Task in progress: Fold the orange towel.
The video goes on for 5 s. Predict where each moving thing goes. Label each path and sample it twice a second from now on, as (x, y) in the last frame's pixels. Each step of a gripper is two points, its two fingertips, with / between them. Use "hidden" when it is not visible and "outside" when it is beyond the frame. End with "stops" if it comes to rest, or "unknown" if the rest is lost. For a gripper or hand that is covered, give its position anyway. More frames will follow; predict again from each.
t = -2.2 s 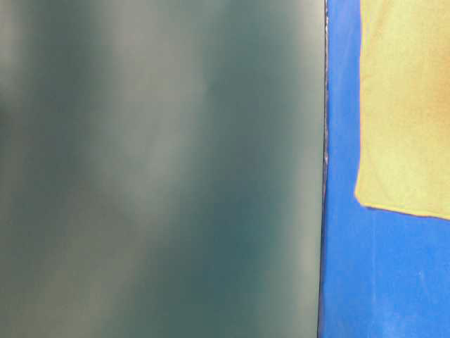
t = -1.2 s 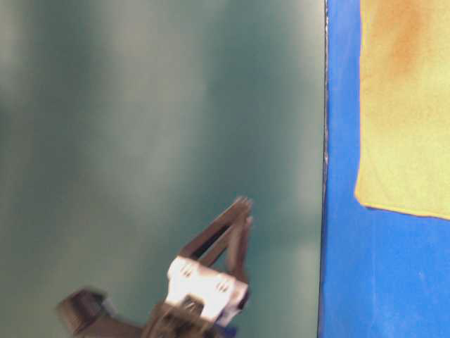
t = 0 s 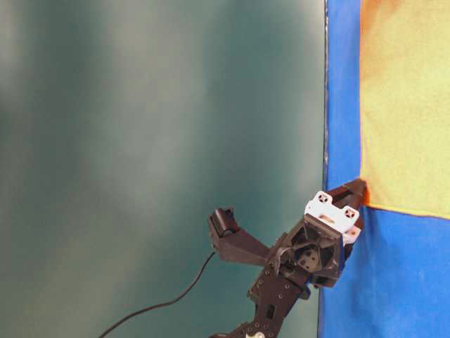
orange towel: (406, 106) (401, 106) (395, 106) (410, 106) (425, 107) (431, 108) stops
robot's left gripper: (346, 189)/(350, 178) (346, 185)/(348, 181) (310, 177)/(312, 174) (340, 193)/(343, 191) (417, 206)/(423, 207) (448, 210)/outside (439, 204)/outside (356, 199)/(384, 203) (350, 184)/(372, 177) (389, 192)/(417, 186) (408, 195)/(412, 194)

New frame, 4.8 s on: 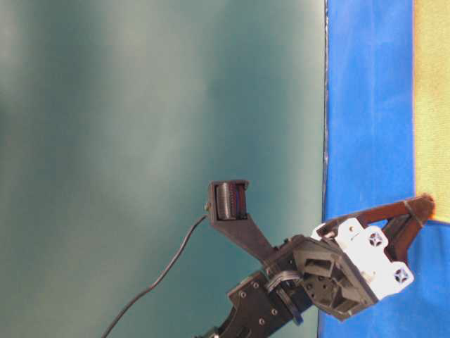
orange towel: (432, 108) (426, 110) (401, 117) (365, 113) (357, 90) (366, 55) (332, 39) (303, 16) (344, 45) (384, 75) (401, 90)
robot's left gripper: (402, 199)/(418, 196) (407, 195)/(411, 194) (313, 186)/(315, 185) (255, 197)/(256, 197) (264, 164)/(266, 165) (258, 33)/(261, 32) outside outside outside outside (430, 65)/outside
robot's right gripper: outside outside outside outside outside (234, 76)/(230, 69) (232, 102)/(228, 94) (227, 25)/(222, 18) (287, 97)/(281, 90) (293, 135)/(287, 128) (310, 141)/(288, 119)

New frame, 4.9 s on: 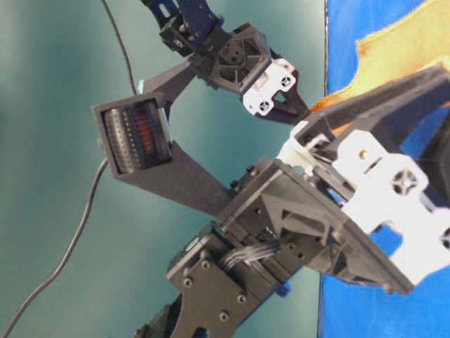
orange towel: (401, 89) (402, 93) (402, 94) (402, 94) (402, 94) (402, 94) (402, 94) (404, 94) (394, 95) (389, 95) (403, 87)
robot's left gripper: (437, 65)/outside (388, 112)/outside (307, 207)/(345, 229) (237, 295)/(253, 317) (236, 263)/(251, 275) (279, 205)/(296, 189) (317, 167)/(337, 144) (339, 155)/(341, 153) (338, 155)/(340, 152) (291, 154)/(293, 152) (318, 155)/(321, 153)
robot's right gripper: (306, 137)/(289, 118) (299, 121)/(279, 100) (247, 22)/(236, 14) outside outside (304, 25)/(292, 7) (353, 66)/(338, 47) (362, 56)/(357, 49) (361, 60)/(356, 53) (321, 59)/(318, 53) (333, 38)/(328, 33)

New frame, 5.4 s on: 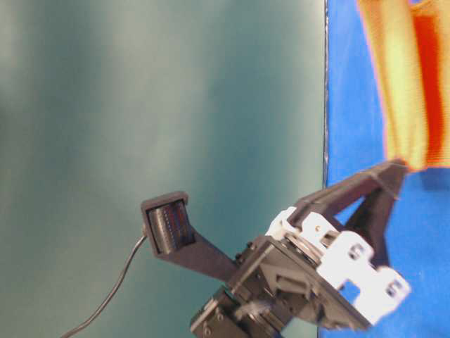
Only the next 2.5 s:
orange towel: (415, 81) (423, 83) (430, 84) stops
robot's left gripper: (389, 164)/(394, 164) outside outside (383, 161)/(436, 176) (255, 280)/(279, 321) outside

